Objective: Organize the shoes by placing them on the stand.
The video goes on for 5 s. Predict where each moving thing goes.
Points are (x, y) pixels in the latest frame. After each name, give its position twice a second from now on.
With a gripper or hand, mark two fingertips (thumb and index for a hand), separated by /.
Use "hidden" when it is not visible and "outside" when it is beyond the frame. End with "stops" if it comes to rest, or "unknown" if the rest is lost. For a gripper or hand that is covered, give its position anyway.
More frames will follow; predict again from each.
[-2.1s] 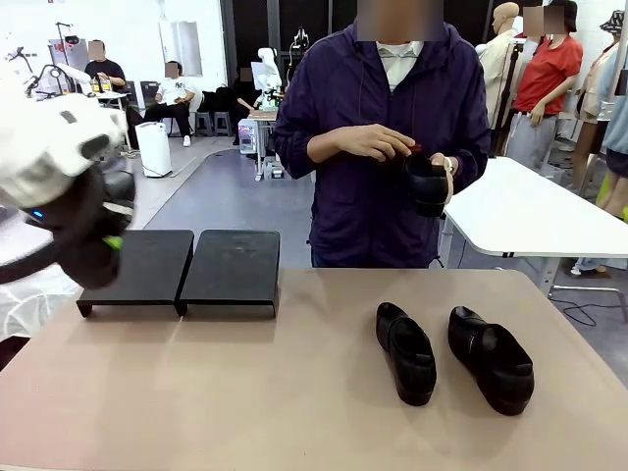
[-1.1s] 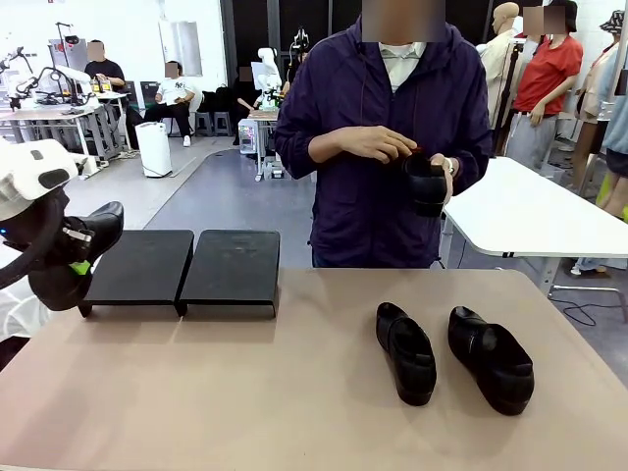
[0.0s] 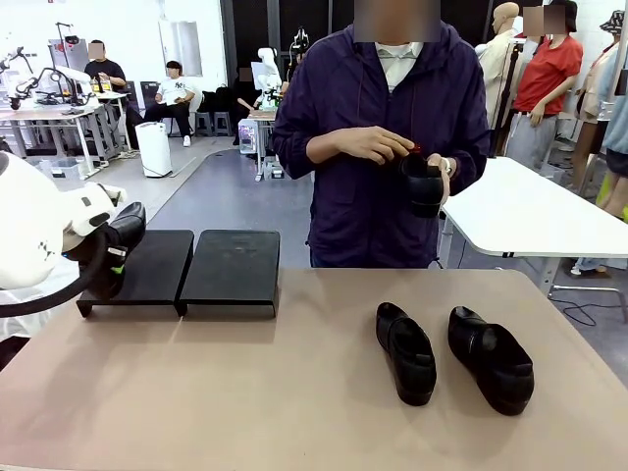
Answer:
black leather shoe: (420, 183) (418, 182) (418, 181) (417, 181) (418, 181) (418, 181) (412, 179) (404, 175) stops
reddish-brown shoe brush: (401, 150) (398, 148) (399, 148) (400, 148) (402, 148) (403, 148) (394, 146) (373, 133) (362, 127) (360, 127) (363, 132)
hand on the left: (395, 139)/(413, 145) (394, 138)/(412, 144) (395, 138)/(412, 144) (395, 137)/(413, 143) (395, 137)/(414, 143) (396, 137)/(415, 143) (387, 133)/(404, 139) (366, 124)/(384, 133) (356, 119)/(373, 131) (354, 119)/(371, 132) (358, 124)/(375, 137)
hand on the right: (429, 161)/(442, 202) (427, 160)/(440, 200) (426, 160)/(439, 200) (425, 159)/(439, 199) (427, 159)/(441, 199) (427, 159)/(441, 199) (420, 158)/(433, 197) (410, 152)/(425, 192) stops
robot's left gripper: (118, 269)/(116, 268) (117, 264)/(115, 263) (118, 267)/(116, 266) (124, 271)/(116, 269) (122, 265)/(95, 260) (126, 217)/(85, 214) (92, 225)/(64, 232) (35, 251)/(22, 264) outside stops

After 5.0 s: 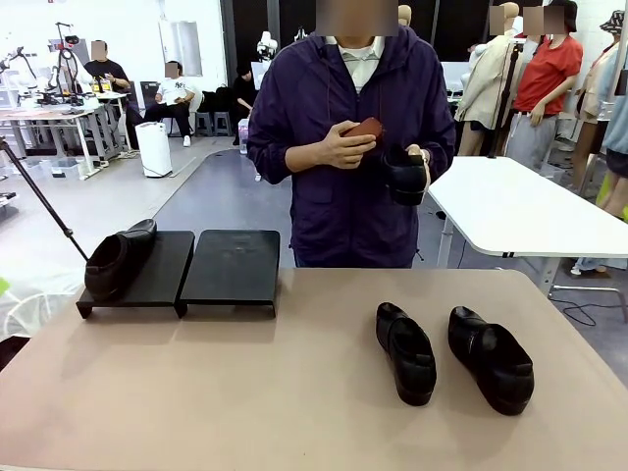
black leather shoe: (403, 176) (416, 177) (417, 178) (448, 205) (491, 257) (530, 314) (561, 360) stops
reddish-brown shoe brush: (363, 132) (372, 135) (347, 178) (337, 197) (334, 201) (331, 207) (328, 211) hidden hidden hidden hidden
hand on the left: (358, 124)/(375, 137) (368, 125)/(385, 142) (344, 174)/(360, 184) (332, 197)/(350, 203) (328, 203)/(347, 208) (324, 208)/(342, 216) (317, 219)/(333, 228) (302, 250)/(303, 259) (297, 267)/(290, 277) (303, 266)/(296, 277) (302, 266)/(296, 277)
hand on the right: (408, 152)/(424, 191) (423, 154)/(438, 192) (428, 155)/(442, 194) (459, 182)/(475, 206) (507, 237)/(522, 250) (554, 300)/(567, 311) (572, 341)/(582, 350) (472, 293)/(481, 301) (409, 266)/(417, 274) stops
robot's right gripper: outside outside outside (579, 330)/(528, 289) outside outside outside outside (615, 318)/(552, 277) (505, 334)/(447, 307) (493, 334)/(435, 308)

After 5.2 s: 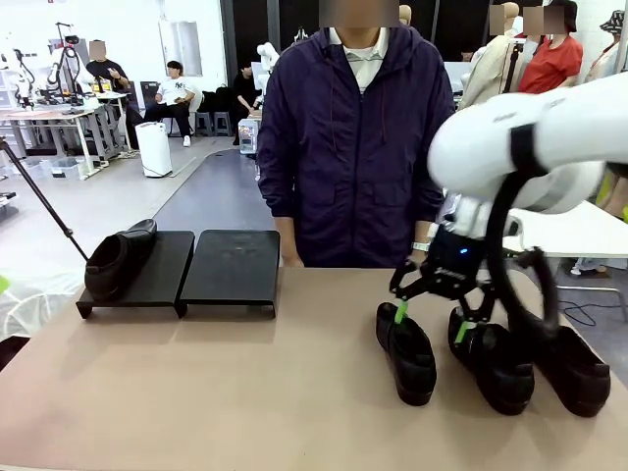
black leather shoe: (407, 353) (408, 353) (409, 354) (409, 354) (411, 354) (412, 353) (415, 337) (367, 344) (299, 362) (240, 371) (240, 373)
hand on the left: (302, 266)/(295, 277) (308, 266)/(301, 277) (318, 266)/(311, 277) (316, 266)/(309, 277) (318, 266)/(310, 277) (319, 266)/(312, 277) (322, 266)/(314, 277) outside outside (312, 266)/(304, 277) (309, 266)/(301, 277)
robot's right gripper: (460, 338)/(405, 318) (419, 358)/(369, 343) (408, 359)/(362, 347) (409, 362)/(364, 350) (398, 365)/(373, 358) (393, 362)/(391, 362) (400, 344)/(398, 343) (364, 345)/(362, 345) (269, 376)/(266, 376) (220, 382)/(217, 382) (219, 383)/(217, 384)

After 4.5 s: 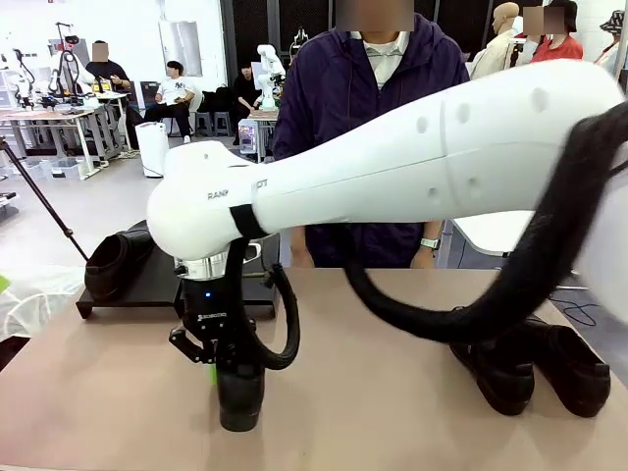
black leather shoe: (240, 371) (240, 373) (240, 382) stops
hand on the left: (312, 266)/(304, 277) (309, 266)/(301, 277) outside (314, 266)/(307, 277) (309, 266)/(302, 277) (298, 265)/(288, 273) stops
hand on the right: (411, 267)/(419, 277) (408, 267)/(417, 277) (421, 267)/(429, 277) (432, 275)/(439, 285) (428, 269)/(436, 279) (431, 267)/(439, 275) (426, 266)/(435, 273) (420, 265)/(430, 270) (416, 267)/(427, 273) (435, 268)/(443, 277) (431, 268)/(439, 278)
robot's left gripper: (0, 290)/outside (0, 290)/outside (0, 290)/outside (0, 290)/outside outside outside outside outside outside (124, 308)/(81, 311) (229, 360)/(169, 362)
robot's right gripper: (220, 382)/(217, 382) (219, 383)/(217, 384) (230, 387)/(214, 389) (252, 358)/(210, 360) (381, 282)/(326, 269) (584, 290)/(540, 249) (626, 303)/(586, 257) stops

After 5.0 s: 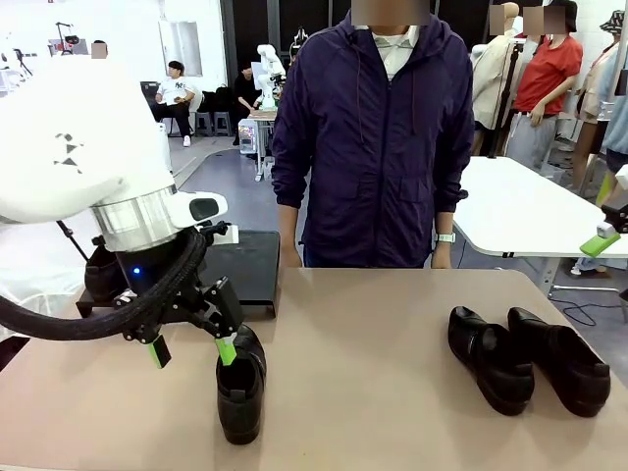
black leather shoe: (240, 384) (240, 384) (240, 384) (240, 384) (240, 384) (240, 380) (240, 372) (250, 329) (245, 310) (214, 283) (175, 262)
robot's left gripper: (229, 360)/(169, 362) (232, 355)/(171, 366) (241, 345)/(189, 363) (236, 381)/(185, 391) (239, 394)/(192, 404) (231, 392)/(208, 397) (222, 383)/(219, 384) (229, 327)/(226, 327) (213, 309)/(210, 309) (216, 313)/(214, 314) (125, 251)/(123, 251)

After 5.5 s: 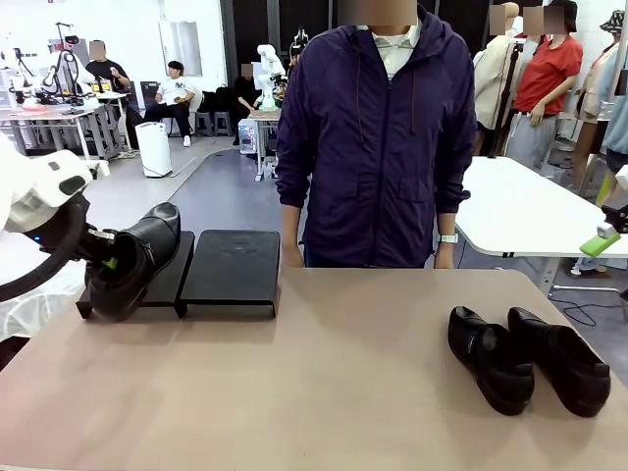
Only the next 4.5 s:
black leather shoe: (135, 261) (133, 249) (150, 240) (159, 245) (162, 248) (163, 258) stops
robot's left gripper: (111, 265)/(109, 265) (110, 260)/(108, 260) (128, 245)/(126, 245) (139, 253)/(137, 253) (144, 257)/(143, 257) (145, 258)/(141, 258) (150, 250)/(127, 253) (159, 232)/(122, 236) (139, 226)/(105, 231) (62, 281)/(30, 278)

